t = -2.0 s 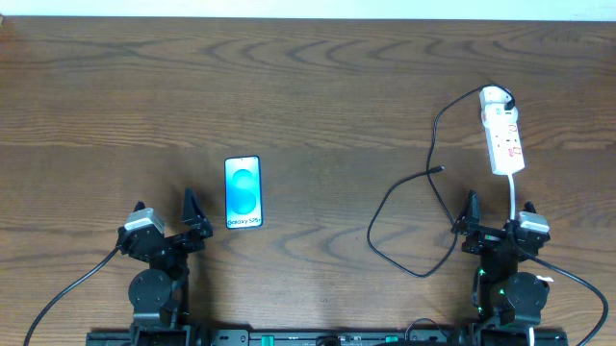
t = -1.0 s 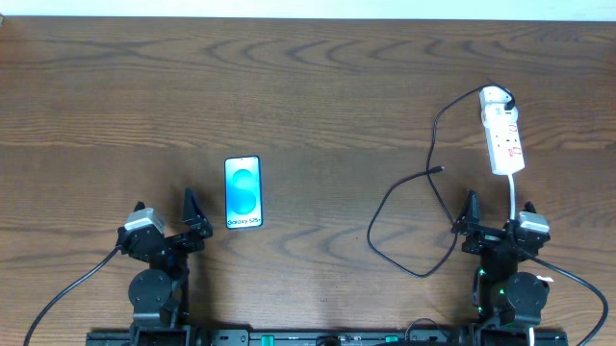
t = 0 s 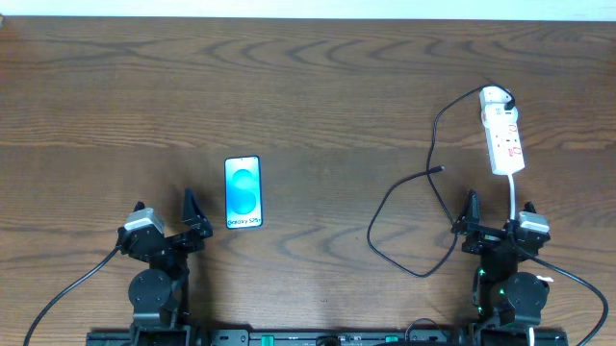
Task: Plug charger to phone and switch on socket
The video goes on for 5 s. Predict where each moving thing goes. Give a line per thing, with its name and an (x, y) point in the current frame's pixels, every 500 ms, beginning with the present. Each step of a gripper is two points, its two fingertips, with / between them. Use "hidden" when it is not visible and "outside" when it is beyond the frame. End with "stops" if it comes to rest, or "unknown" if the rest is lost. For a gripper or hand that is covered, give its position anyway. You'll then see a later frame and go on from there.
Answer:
robot's left gripper: (143, 203)/(189, 192) (145, 202)/(192, 192) (157, 199)/(204, 192) (160, 169)/(208, 161) (161, 150)/(211, 140) (188, 150)/(237, 143) (188, 149)/(238, 143) (191, 151)/(241, 144) (209, 162)/(256, 155) (206, 178)/(251, 172) (214, 187)/(257, 183)

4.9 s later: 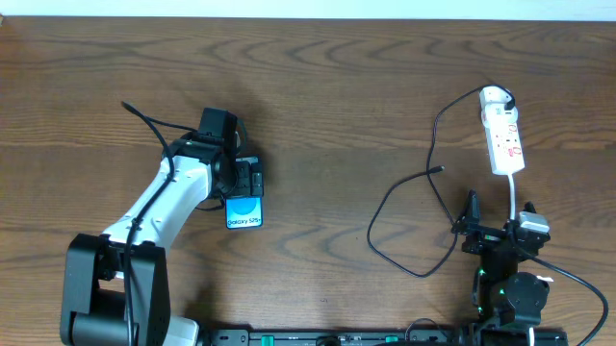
robot's left gripper: (214, 189)/(257, 185) (222, 183)/(265, 181) (222, 180)/(265, 177) (221, 184)/(264, 180) (220, 183)/(262, 179) (220, 189)/(262, 185) (220, 190)/(261, 186) (223, 194)/(257, 190) (225, 195)/(256, 192) (225, 197)/(256, 193) (223, 205)/(255, 201)

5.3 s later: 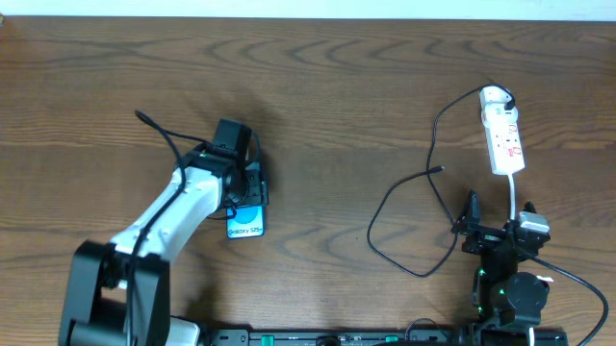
blue-screen smartphone: (244, 199) (252, 195) (286, 189) (306, 181) (314, 171) (315, 163) (313, 159) stops
robot's left gripper: (231, 197)/(262, 193) (239, 194)/(271, 189) (275, 193)/(302, 184) (299, 184)/(319, 165) (307, 176)/(322, 153) (309, 170)/(323, 144) (303, 166)/(315, 139) stops
robot's right gripper: (474, 191)/(526, 202) (474, 191)/(526, 202) (474, 191)/(526, 202) (474, 191)/(526, 202) (474, 191)/(526, 202) (474, 191)/(526, 202) (470, 191)/(522, 201) (451, 191)/(479, 199) (447, 191)/(472, 202) (430, 195)/(458, 208) (418, 173)/(450, 184)

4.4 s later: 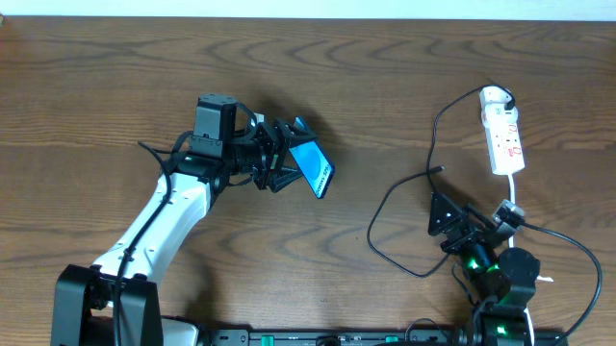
robot's right gripper: (434, 194)/(461, 207) (423, 175)/(456, 185) (396, 171)/(429, 182) (391, 157)/(423, 164) (377, 161)/(414, 165) (374, 163)/(411, 168) (359, 186)/(397, 187) (347, 196)/(383, 192) (329, 201)/(363, 188) (319, 182)/(354, 170) (311, 177)/(348, 168)

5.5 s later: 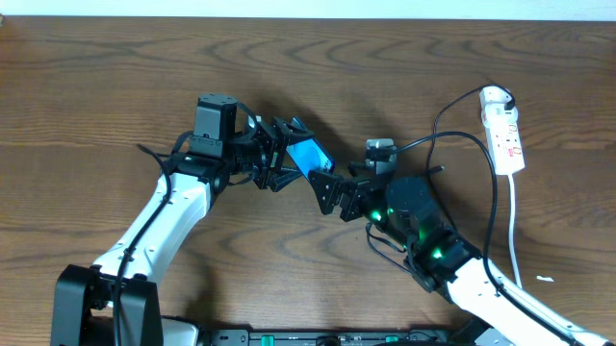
robot's right gripper: (308, 172)/(344, 165) (304, 166)/(339, 161) (302, 163)/(337, 160) (298, 159)/(333, 157) (297, 161)/(329, 159) (296, 161)/(324, 158) (295, 160)/(316, 158) (302, 161)/(307, 160) (307, 159)/(308, 159) (304, 162)/(304, 162) (314, 155)/(314, 155)

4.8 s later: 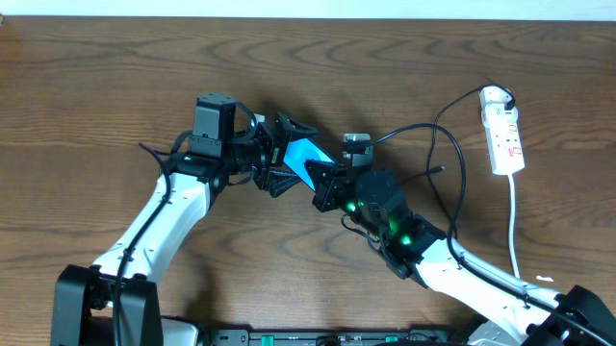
blue-screen smartphone: (309, 160) (329, 153) (368, 141) (400, 160) (420, 169) (414, 161) (394, 152) (374, 144) (359, 140) (347, 146) (344, 149)
robot's left gripper: (303, 172)/(316, 132) (315, 133)/(325, 104) (310, 120)/(318, 102) (304, 124)/(317, 113) (274, 141)/(298, 117) (269, 130)/(291, 103) (291, 131)/(304, 97) (312, 144)/(320, 104) (331, 151)/(339, 117) (333, 147)/(339, 121) (332, 142)/(337, 123)
robot's right gripper: (306, 162)/(306, 162) (327, 156)/(327, 156) (371, 146)/(371, 146) (410, 166)/(410, 166) (432, 173)/(433, 174) (398, 152)/(398, 152) (388, 146)/(388, 146) (378, 132)/(378, 132) (360, 141)/(360, 141) (346, 146)/(346, 146) (342, 149)/(342, 149)

